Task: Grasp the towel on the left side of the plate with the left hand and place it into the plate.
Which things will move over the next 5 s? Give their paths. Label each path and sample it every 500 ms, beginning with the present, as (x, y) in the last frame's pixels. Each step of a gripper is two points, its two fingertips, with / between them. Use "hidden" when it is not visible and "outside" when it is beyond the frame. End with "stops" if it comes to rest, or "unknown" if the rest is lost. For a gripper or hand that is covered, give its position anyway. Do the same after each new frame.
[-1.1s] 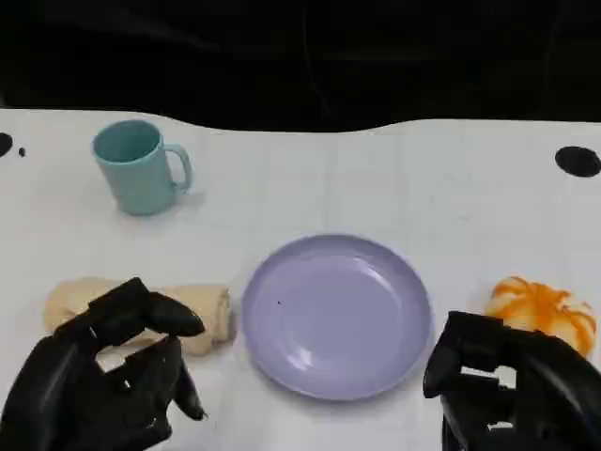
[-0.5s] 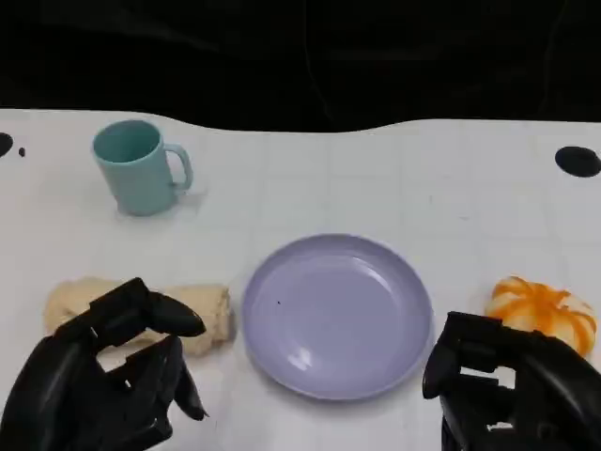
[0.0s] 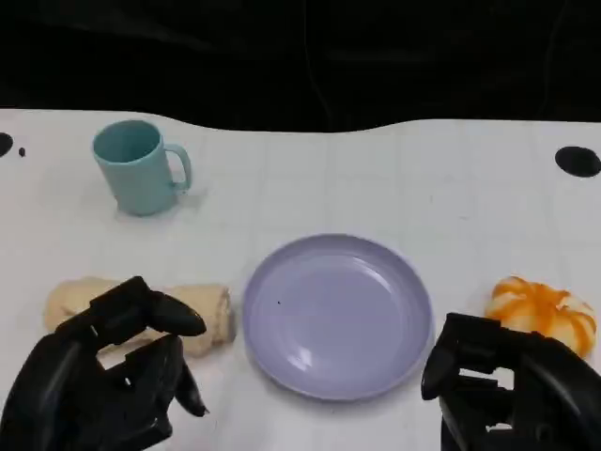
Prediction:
rolled beige towel: (138, 317) (138, 317) (138, 317) (138, 317) (138, 317) (138, 317) (136, 317) (131, 318) (175, 293) (250, 251) (316, 266)
left gripper: (205, 413)/(205, 329) (240, 375)/(251, 285) (262, 345)/(282, 249) (229, 345)/(257, 242) (198, 345)/(229, 242) (174, 348)/(192, 269) (158, 349)/(168, 287) (152, 348)/(165, 293) (190, 328)/(210, 271) (257, 294)/(286, 230) (321, 307)/(358, 241)

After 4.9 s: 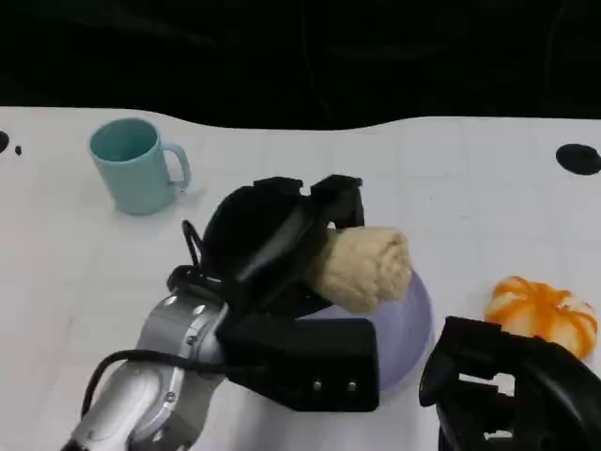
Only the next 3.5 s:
rolled beige towel: (313, 261) (327, 284) (333, 296) stops
left gripper: (321, 303)/(354, 241) (318, 320)/(371, 238) (308, 319)/(371, 210) (311, 315)/(338, 185) (234, 352)/(257, 292) (224, 429)/(215, 342) (230, 432)/(221, 351) (229, 429)/(219, 350)
right gripper: (446, 449)/(424, 405) (445, 449)/(424, 405) (445, 449)/(424, 405) (445, 449)/(424, 405) (444, 449)/(423, 403) (454, 447)/(435, 398) (460, 448)/(440, 400) (460, 447)/(441, 397)

